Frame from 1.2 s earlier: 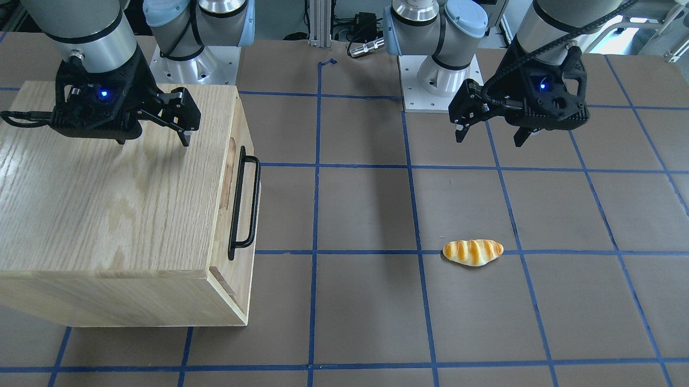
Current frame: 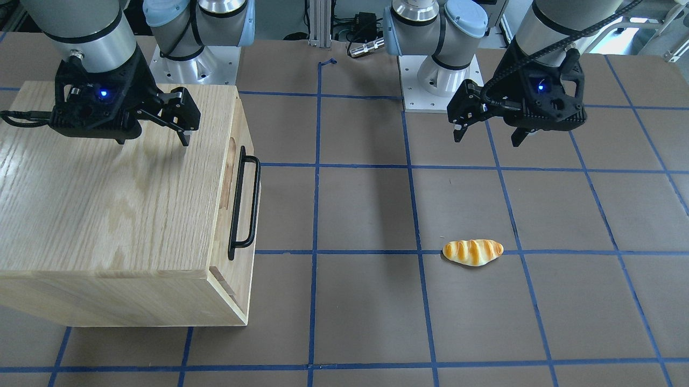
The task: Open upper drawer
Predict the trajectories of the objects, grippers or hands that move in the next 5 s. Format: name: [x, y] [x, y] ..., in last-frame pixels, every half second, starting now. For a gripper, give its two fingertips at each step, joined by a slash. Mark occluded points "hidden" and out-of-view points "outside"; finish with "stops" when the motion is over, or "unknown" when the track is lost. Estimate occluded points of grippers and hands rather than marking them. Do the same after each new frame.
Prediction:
wooden upper drawer with black handle: [154, 199] [154, 199] [154, 199] [154, 199] [154, 199] [154, 199] [154, 199] [154, 199] [165, 199] [190, 199] [216, 199]
robot's left gripper: [510, 143]/[458, 139] [500, 150]/[449, 151] [419, 181]/[371, 182] [359, 197]/[313, 195] [319, 193]/[273, 189] [301, 201]/[254, 196] [292, 202]/[245, 196] [295, 208]/[249, 202] [303, 213]/[257, 207] [326, 218]/[279, 212] [371, 230]/[324, 227]

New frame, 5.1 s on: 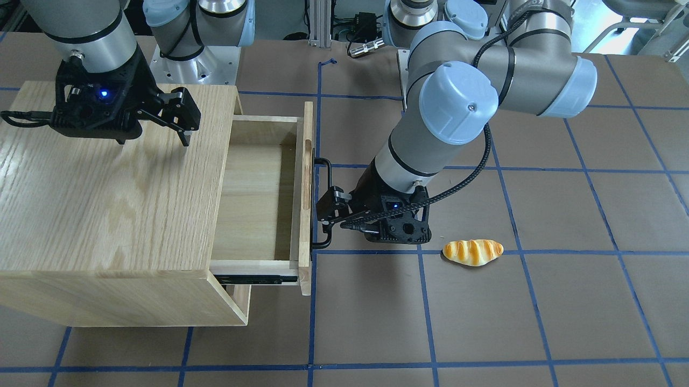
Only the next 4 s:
wooden upper drawer with black handle: [223, 199] [239, 199] [256, 199] [272, 199] stops
robot's left gripper: [377, 230]/[331, 228] [398, 230]/[353, 229] [424, 222]/[380, 222] [468, 178]/[421, 179] [508, 140]/[456, 142] [508, 127]/[455, 127] [508, 114]/[454, 113] [513, 105]/[459, 105] [513, 106]/[459, 106]

